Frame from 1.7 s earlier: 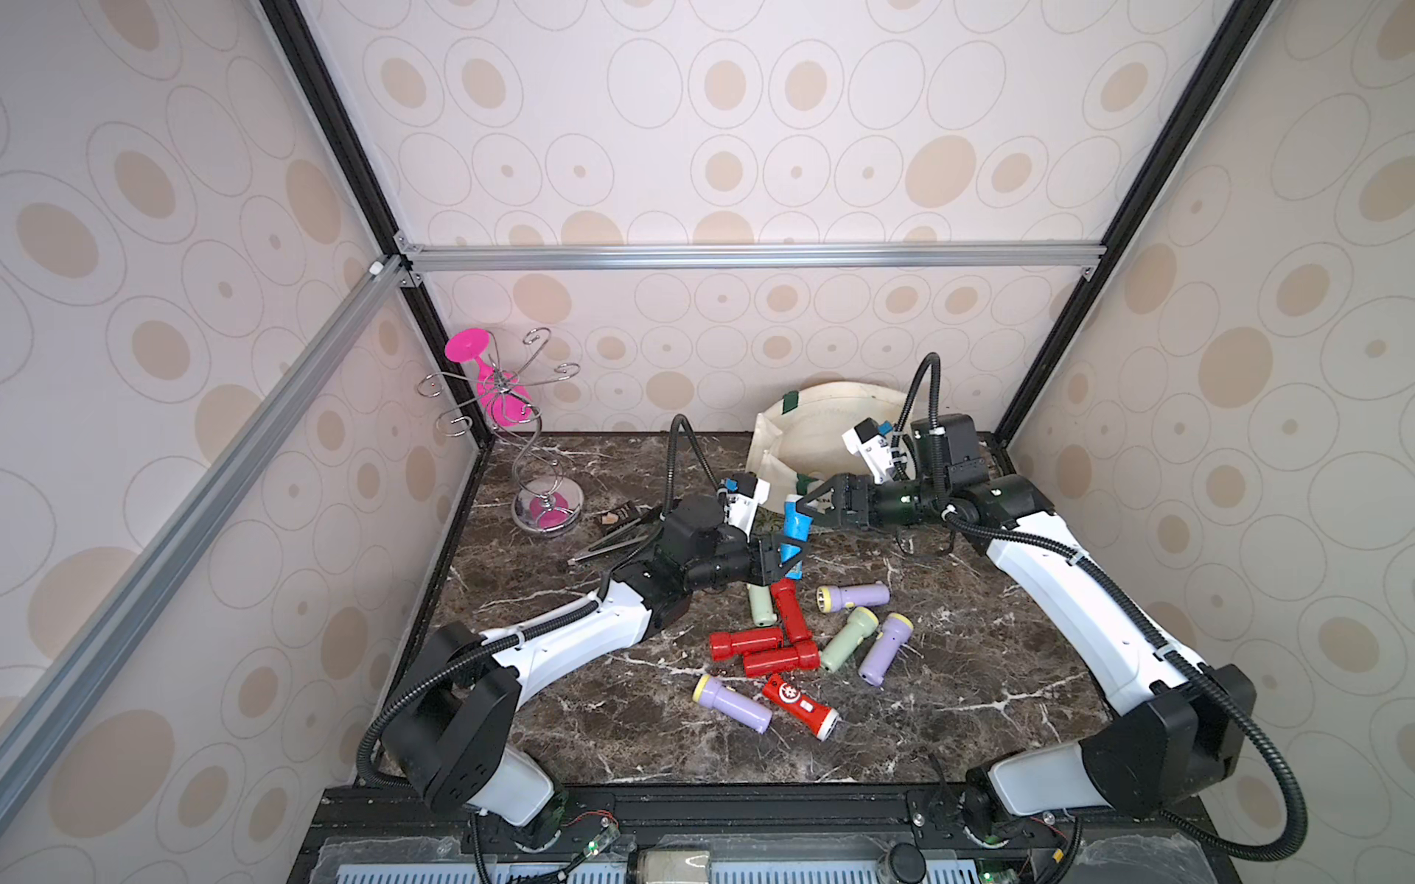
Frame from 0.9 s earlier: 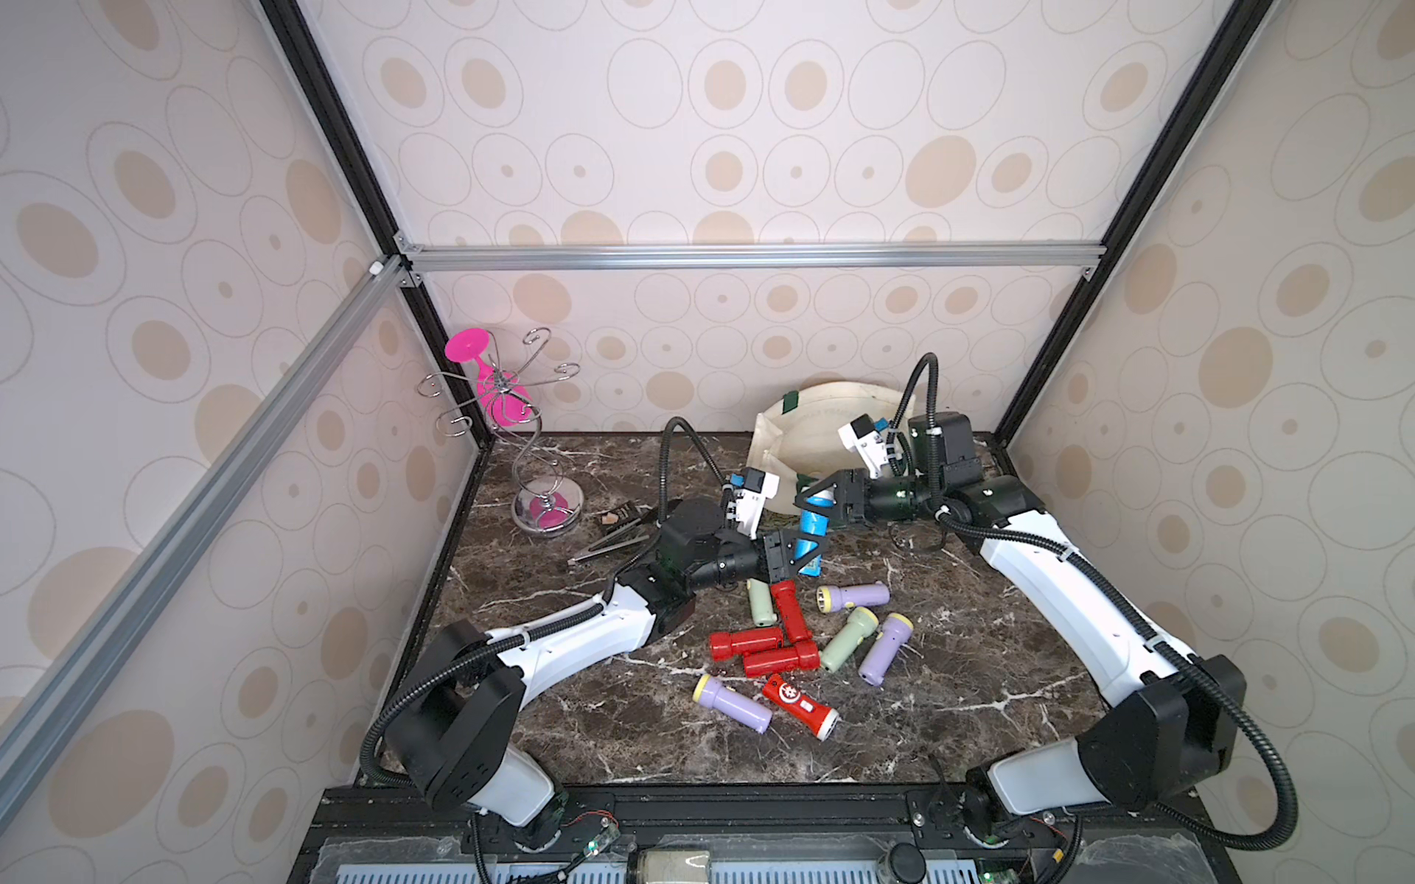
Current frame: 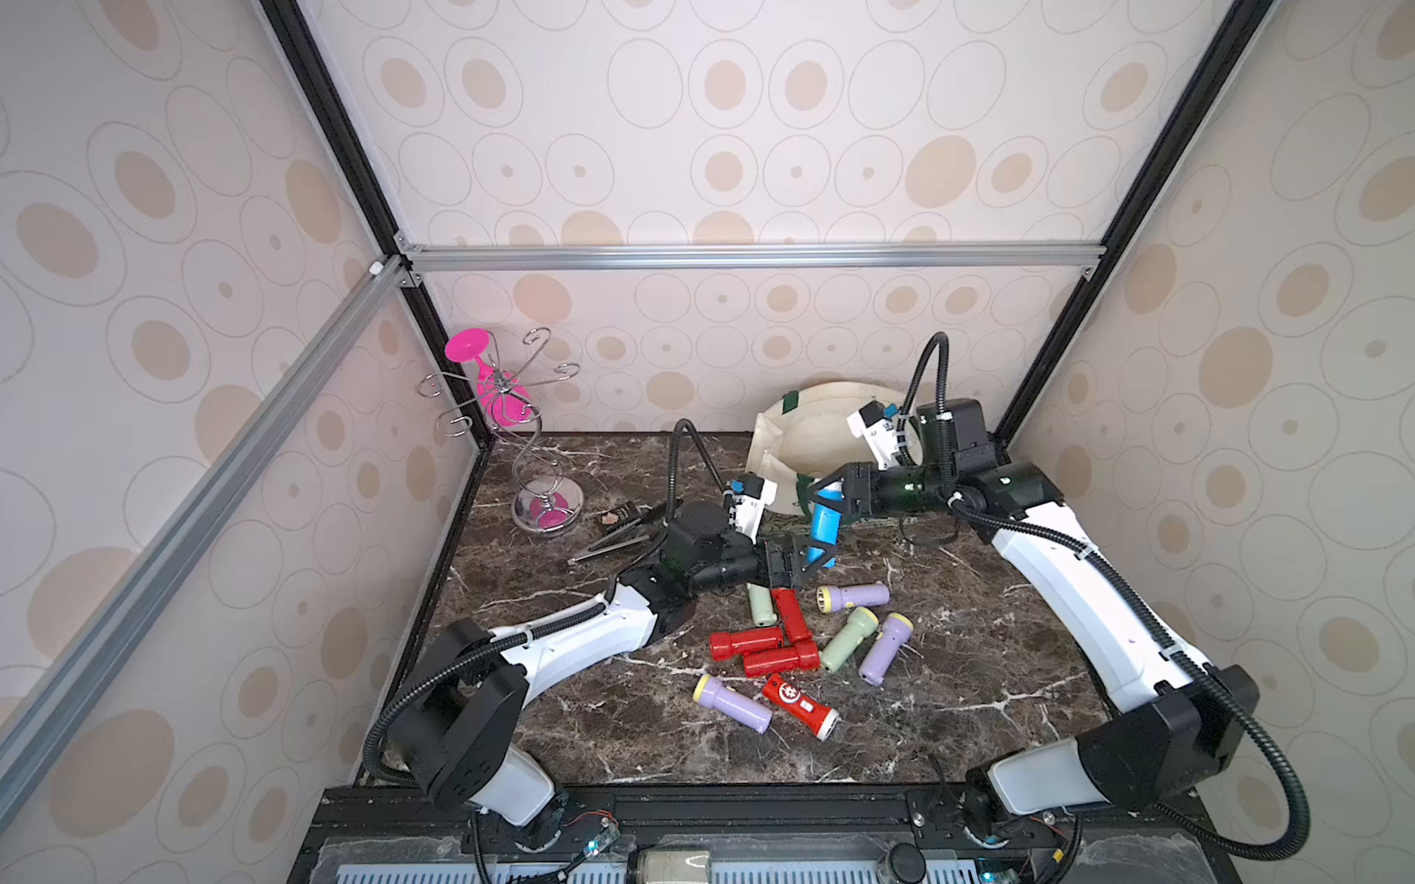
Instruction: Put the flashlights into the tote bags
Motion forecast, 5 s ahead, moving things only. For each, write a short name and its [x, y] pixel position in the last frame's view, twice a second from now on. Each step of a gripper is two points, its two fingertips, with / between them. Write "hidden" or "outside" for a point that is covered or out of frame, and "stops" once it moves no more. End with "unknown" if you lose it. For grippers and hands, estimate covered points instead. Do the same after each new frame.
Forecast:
blue flashlight: [823, 524] [834, 498] [843, 463] [848, 430] [835, 454] [831, 462] [827, 466] hidden hidden hidden hidden
robot's left gripper: [800, 552]/[833, 554] [770, 546]/[811, 550] [733, 555]/[781, 560] [719, 559]/[768, 562] [714, 560]/[764, 562] [709, 562]/[759, 564] [709, 561]/[759, 562] [705, 575]/[753, 572] [688, 625]/[733, 618] [661, 680]/[708, 666] [668, 719]/[713, 703]
robot's right gripper: [810, 494]/[825, 496] [826, 470]/[845, 470] [834, 429]/[856, 430] [833, 406]/[855, 406] [819, 438]/[840, 438] [815, 447]/[835, 447] [811, 447]/[843, 446] [825, 404]/[864, 402] [783, 445]/[823, 436] [775, 506]/[826, 496] [790, 537]/[847, 523]

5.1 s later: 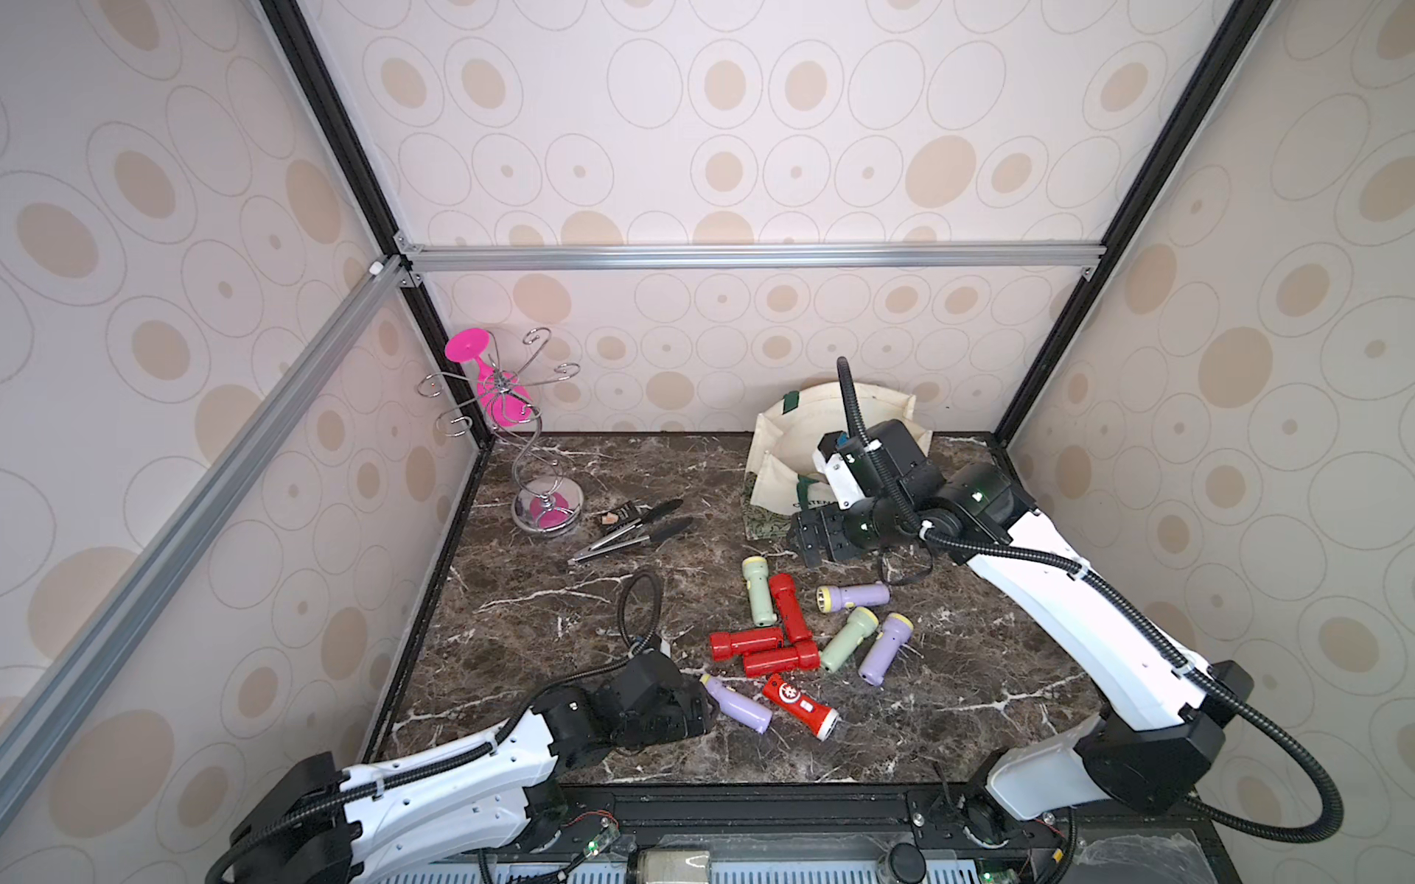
purple flashlight: [732, 703] [732, 703] hidden hidden hidden hidden hidden hidden hidden hidden [831, 612]
robot's left gripper: [672, 725]/[717, 709] [722, 734]/[764, 716] [747, 722]/[777, 707] [732, 727]/[762, 710] [733, 723]/[755, 712] [722, 722]/[760, 704] [716, 712]/[748, 697] [718, 705]/[738, 696] [718, 705]/[737, 696] [743, 683]/[763, 678] [826, 631]/[847, 634]
robot's right gripper: [790, 541]/[846, 525] [813, 590]/[864, 569] [824, 618]/[872, 596] [830, 612]/[877, 589] [828, 615]/[875, 592] [836, 619]/[883, 595] [835, 621]/[880, 596] [836, 621]/[880, 596] [835, 621]/[880, 596] [831, 617]/[873, 601] [826, 578]/[856, 583]

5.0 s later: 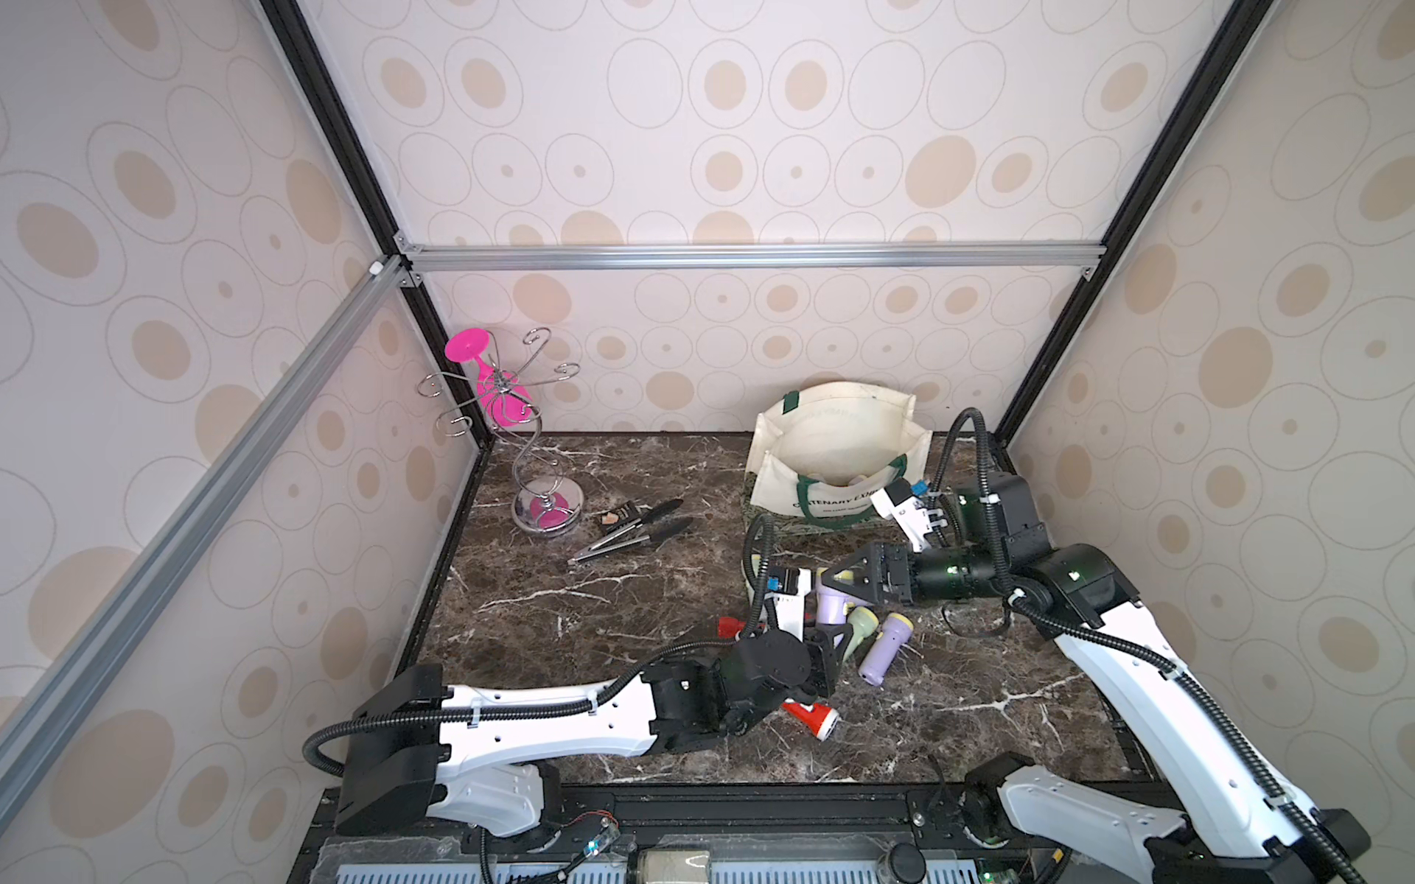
purple flashlight: [831, 612] [849, 608] [856, 612] [867, 599] [866, 536] [853, 453] [851, 430] [844, 450] [823, 466] stops
robot's left gripper: [830, 629]/[850, 633] [852, 625]/[872, 629] [856, 626]/[876, 631] [839, 623]/[888, 634] [788, 621]/[842, 626] [762, 622]/[816, 628] [728, 623]/[779, 624] [718, 618]/[766, 615] [725, 621]/[772, 615] [741, 600]/[783, 592] [747, 606]/[784, 597]
robot's right gripper: [825, 577]/[854, 583] [824, 579]/[842, 584] [831, 583]/[844, 586] [844, 570]/[860, 569] [840, 505]/[861, 504] [831, 425]/[854, 425] [838, 404]/[859, 406] [826, 429]/[846, 431] [819, 437]/[853, 440] [839, 410]/[878, 412] [833, 473]/[883, 474]

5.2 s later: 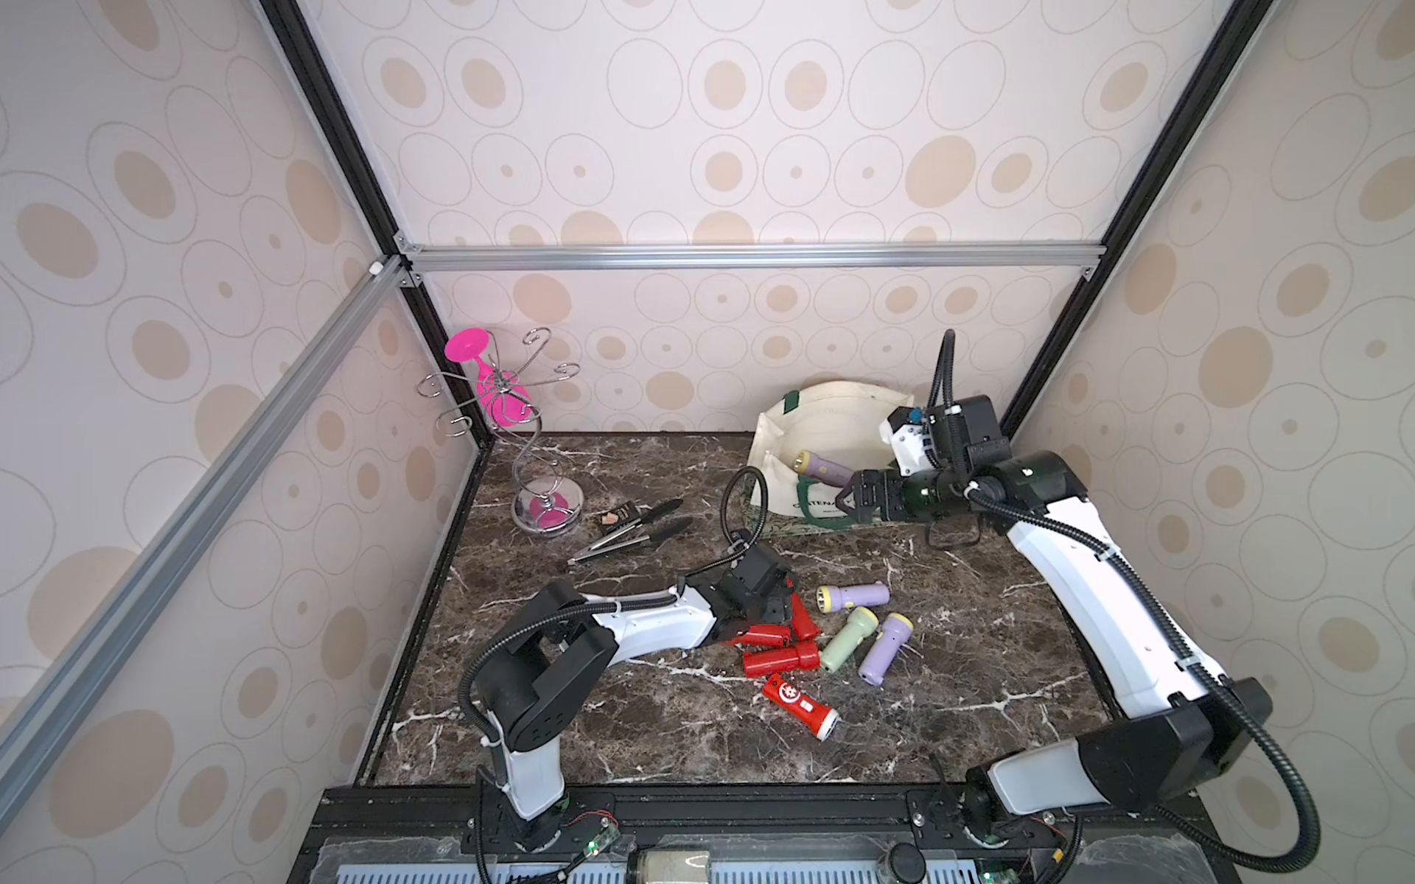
green flashlight: hidden hidden hidden hidden hidden hidden [811, 574] [817, 555] [823, 537] [835, 484] [847, 431]
robot's left gripper: [750, 604]/[785, 595] [743, 609]/[774, 601] [742, 605]/[764, 599] [730, 608]/[748, 603] [769, 584]/[784, 582] [810, 601]/[823, 603] [813, 598]/[825, 601] [812, 596]/[825, 598] [791, 586]/[829, 591] [763, 595]/[806, 596] [754, 600]/[798, 601]
robot's right gripper: [837, 501]/[887, 501] [840, 528]/[888, 528] [841, 529]/[888, 529] [839, 533]/[885, 535] [815, 535]/[849, 540] [793, 542]/[821, 547] [792, 549]/[816, 555] [796, 548]/[809, 551] [809, 505]/[827, 507] [836, 436]/[855, 443] [845, 400]/[863, 410]

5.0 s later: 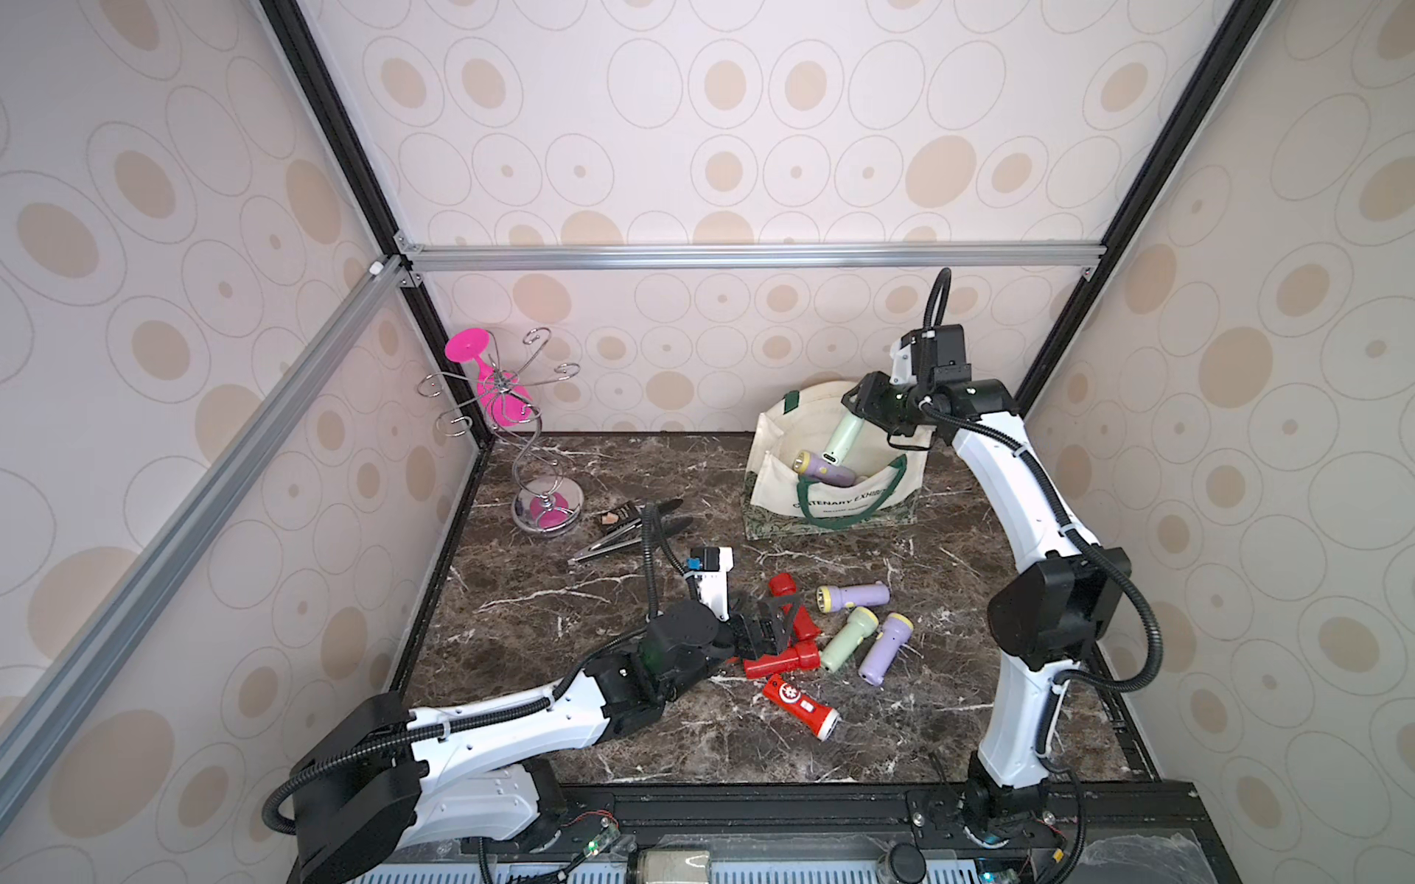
green flashlight: [847, 431] [845, 443] [843, 459] [838, 472] stops
robot's left gripper: [754, 600]/[798, 601] [751, 601]/[795, 602] [743, 616]/[791, 617] [750, 611]/[798, 620] [763, 615]/[806, 619] [785, 610]/[822, 607] [781, 621]/[816, 614] [782, 617]/[813, 610] [779, 622]/[801, 617] [779, 618]/[797, 615] [761, 625]/[779, 621]
robot's right gripper: [845, 400]/[863, 410] [839, 420]/[858, 428] [834, 432]/[854, 437] [830, 414]/[867, 421] [819, 398]/[863, 401] [823, 458]/[868, 459] [836, 516]/[883, 516] [842, 525]/[889, 524] [848, 522]/[897, 521] [855, 520]/[903, 519] [843, 534]/[886, 535]

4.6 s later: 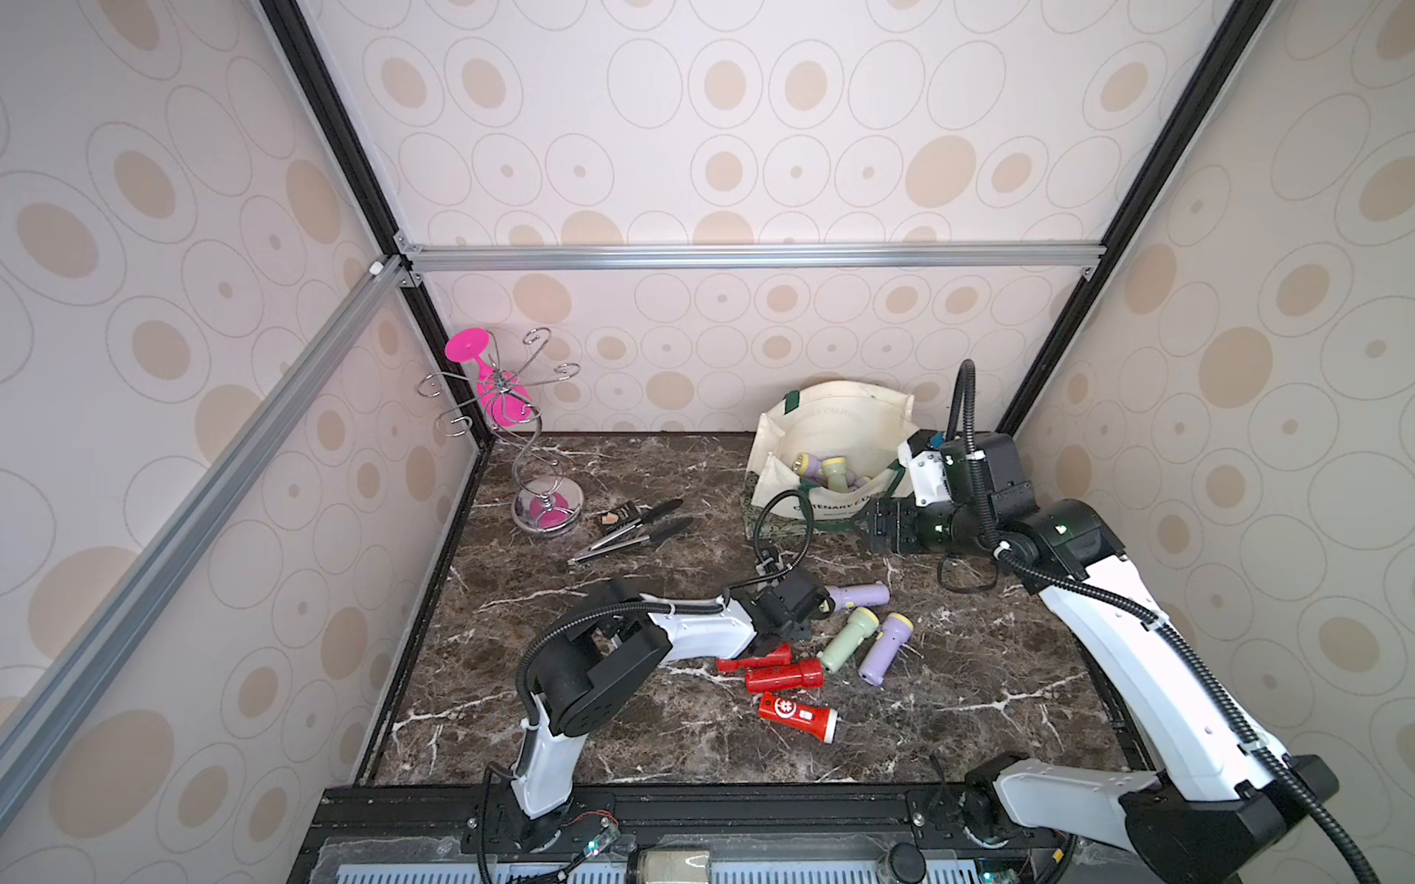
red flashlight: hidden hidden [783, 570] [801, 576] [807, 576] [809, 575] [814, 566] [825, 523] [842, 475] [852, 455] [843, 440]
robot's left gripper: [779, 618]/[797, 615] [765, 616]/[782, 612] [785, 587]/[800, 586] [806, 589]/[820, 591] [810, 592]/[824, 594] [813, 589]/[827, 591] [805, 588]/[834, 592] [790, 583]/[835, 587] stops
robot's right gripper: [853, 522]/[901, 522] [839, 534]/[882, 536] [810, 539]/[843, 543] [794, 540]/[823, 548] [795, 544]/[817, 551] [794, 550]/[810, 555] [798, 546]/[814, 550] [810, 500]/[829, 500] [831, 446]/[851, 450] [849, 426]/[869, 432] [836, 409]/[854, 416]

